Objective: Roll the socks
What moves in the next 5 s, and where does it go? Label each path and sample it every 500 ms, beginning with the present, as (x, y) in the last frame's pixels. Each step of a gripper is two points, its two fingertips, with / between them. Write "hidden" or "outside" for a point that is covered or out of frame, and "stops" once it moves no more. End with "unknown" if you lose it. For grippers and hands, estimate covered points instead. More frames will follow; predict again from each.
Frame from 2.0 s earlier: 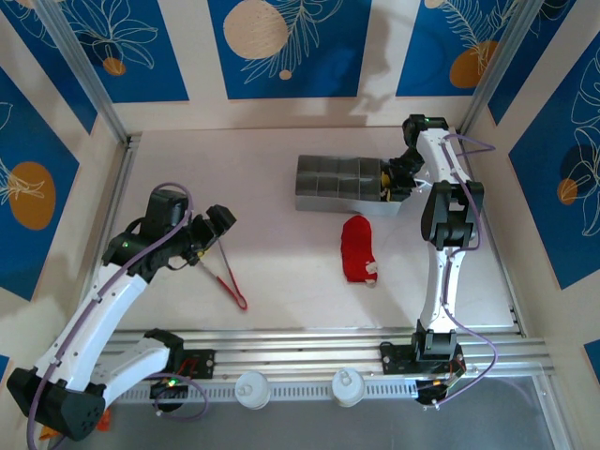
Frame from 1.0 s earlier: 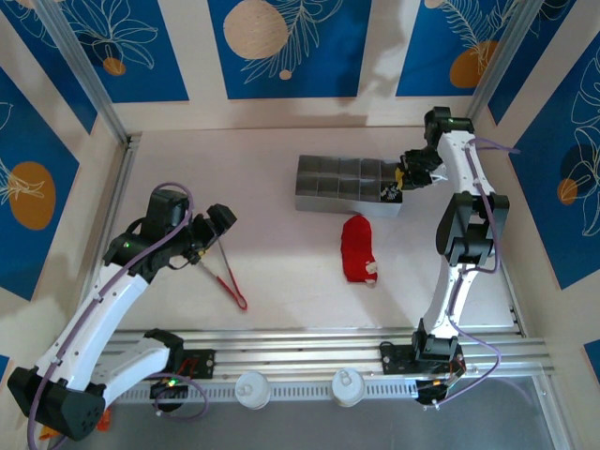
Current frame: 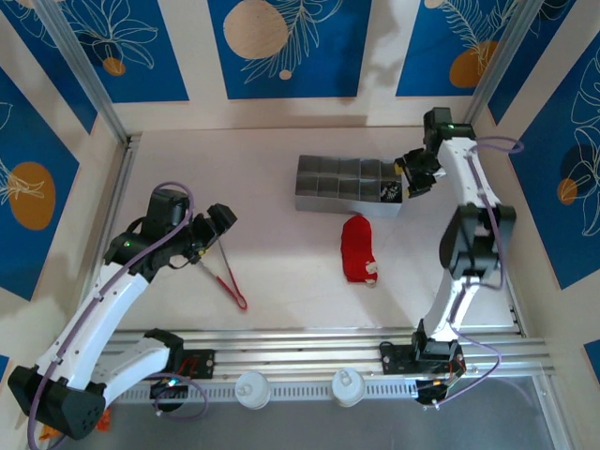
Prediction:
red socks: (358, 250) (358, 250) (330, 251) (288, 251) (286, 251) (284, 251) (284, 250) (285, 249) (285, 247) (287, 246) (291, 249)
robot's left gripper: (211, 243)/(233, 220) (220, 240)/(240, 220) (219, 245)/(239, 225) (217, 259)/(236, 239) (235, 277)/(249, 256) (265, 292)/(273, 276) (265, 281)/(269, 265) (267, 282)/(270, 259) (260, 286)/(263, 265) (266, 278)/(269, 259) (273, 269)/(276, 258)
robot's right gripper: (399, 175)/(406, 192) (364, 249)/(369, 254) (331, 261)/(337, 266) (270, 254)/(281, 260) (300, 285)/(307, 260) (298, 291)/(295, 270) (292, 278)/(292, 277) (287, 284)/(287, 283) (281, 268)/(282, 268) (283, 270)/(283, 269) (285, 274)/(285, 274)

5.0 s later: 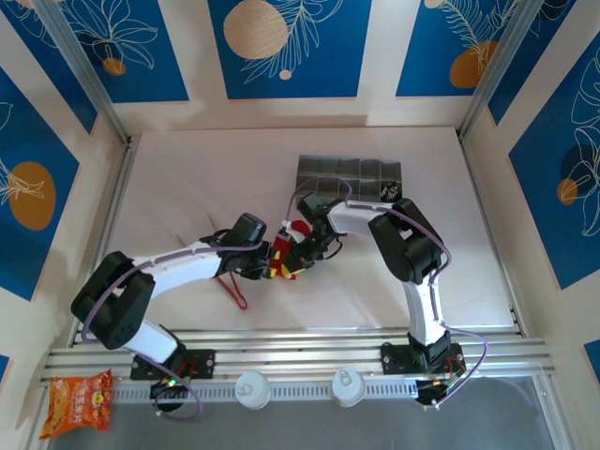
red socks: (291, 249) (292, 251) (293, 251) (289, 260) (284, 265) (284, 262) (285, 257) (291, 250) (296, 247) (297, 251) (294, 259)
robot's left gripper: (274, 269)/(276, 259) (270, 280)/(273, 269) (273, 274)/(277, 262) (270, 285)/(270, 285) (267, 287)/(267, 287) (267, 286)/(267, 286) (261, 281)/(269, 263) (266, 269)/(270, 263) (269, 269)/(278, 257) (273, 269)/(279, 260) (282, 259)/(282, 259)
robot's right gripper: (285, 274)/(285, 274) (288, 276)/(288, 276) (287, 276)/(288, 276) (293, 287)/(299, 281) (287, 294)/(293, 280) (284, 290)/(287, 282) (286, 276)/(286, 276) (287, 270)/(287, 270) (292, 266)/(292, 266) stops

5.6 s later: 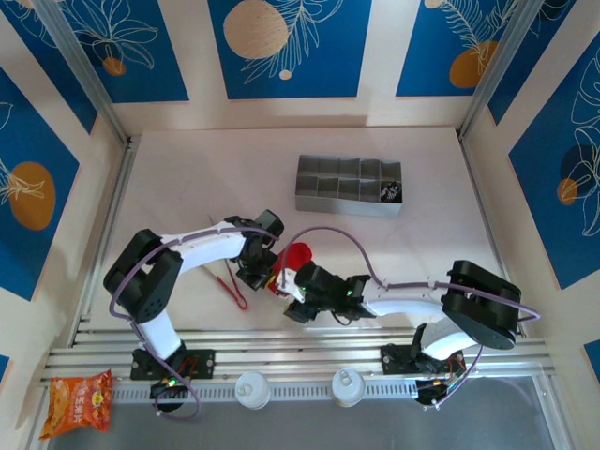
robot's left gripper: (268, 284)/(268, 284) (266, 291)/(266, 291) (266, 286)/(266, 286) (258, 278)/(270, 258) (271, 276)/(279, 267) (274, 283)/(284, 274) (279, 284)/(283, 281) (280, 292)/(281, 292) (275, 293)/(276, 292) (269, 291)/(270, 291) (266, 287)/(266, 287)
robot's right gripper: (289, 306)/(297, 287) (275, 301)/(280, 285) (277, 291)/(277, 291) (285, 292)/(285, 291) (290, 288)/(291, 288) (295, 286)/(295, 286) (294, 286)/(294, 286) (295, 299)/(303, 288) (297, 305)/(305, 288) (282, 301)/(286, 284) (281, 292)/(281, 291)

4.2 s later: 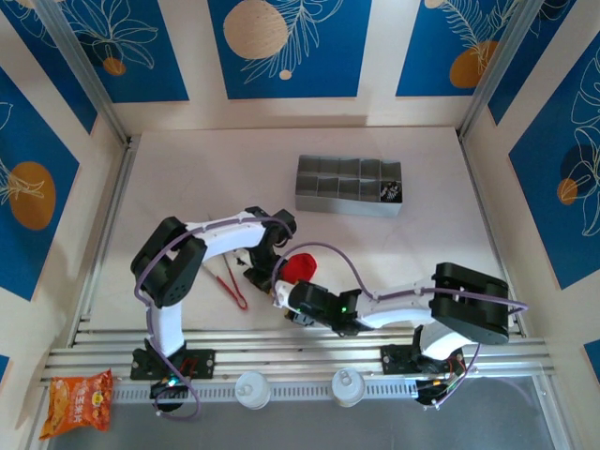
robot's left gripper: (271, 292)/(271, 292) (269, 291)/(269, 291) (266, 285)/(266, 284) (261, 274)/(274, 256) (261, 278)/(270, 268) (270, 284)/(278, 276) (281, 283)/(286, 279) (270, 286)/(270, 285) (268, 287)/(269, 287) (268, 288)/(269, 288) (263, 291)/(272, 282)
robot's right gripper: (290, 305)/(297, 288) (283, 299)/(285, 290) (281, 293)/(281, 291) (282, 292)/(283, 291) (285, 290)/(286, 289) (288, 288)/(289, 288) (289, 287)/(290, 287) (279, 296)/(286, 289) (289, 309)/(296, 294) (279, 298)/(284, 290) (284, 296)/(285, 295)

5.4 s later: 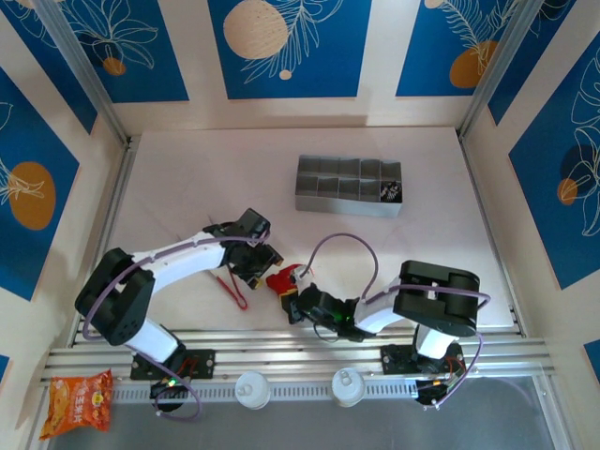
robot's left gripper: (263, 280)/(277, 265) (260, 287)/(271, 277) (268, 285)/(276, 278) (275, 287)/(278, 285) (278, 283)/(278, 283) (278, 281)/(279, 281) (273, 285)/(274, 284) (272, 284)/(272, 284) (275, 284)/(275, 284) (266, 270)/(285, 256) (263, 276)/(271, 271)
robot's right gripper: (286, 297)/(287, 297) (282, 295)/(283, 295) (282, 294)/(283, 294) (282, 294)/(283, 294) (300, 295)/(310, 289) (309, 304)/(320, 294) (278, 294)/(288, 282) (280, 288)/(281, 287) (286, 291)/(287, 290) stops

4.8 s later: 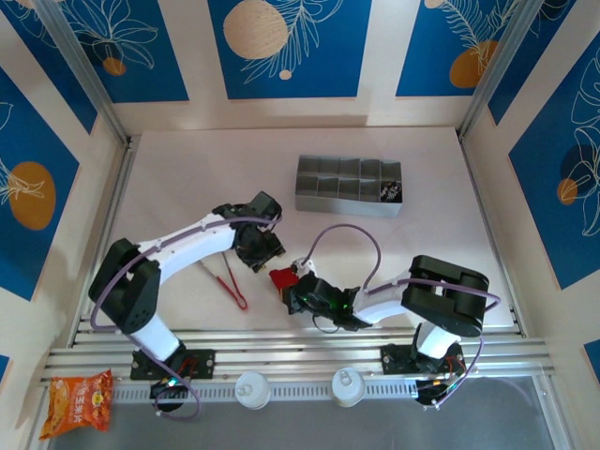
red socks: (288, 283) (290, 283) (292, 282) (298, 282) (301, 287) (295, 291) (291, 291) (288, 288) (287, 285) (290, 281) (295, 278)
robot's left gripper: (266, 265)/(278, 256) (267, 279)/(276, 274) (277, 280)/(287, 275) (287, 275)/(287, 275) (291, 282)/(292, 282) (284, 288)/(284, 288) (282, 287)/(282, 287) (282, 287)/(282, 287) (281, 284)/(281, 284) (279, 281)/(285, 279) (271, 261)/(294, 245)
robot's right gripper: (288, 292)/(290, 291) (287, 289)/(289, 289) (289, 287)/(291, 287) (291, 284)/(296, 283) (316, 299)/(328, 291) (299, 302)/(312, 291) (290, 303)/(303, 290) (282, 300)/(299, 288) (289, 294)/(295, 291) (293, 291)/(295, 290) (301, 283)/(303, 283)

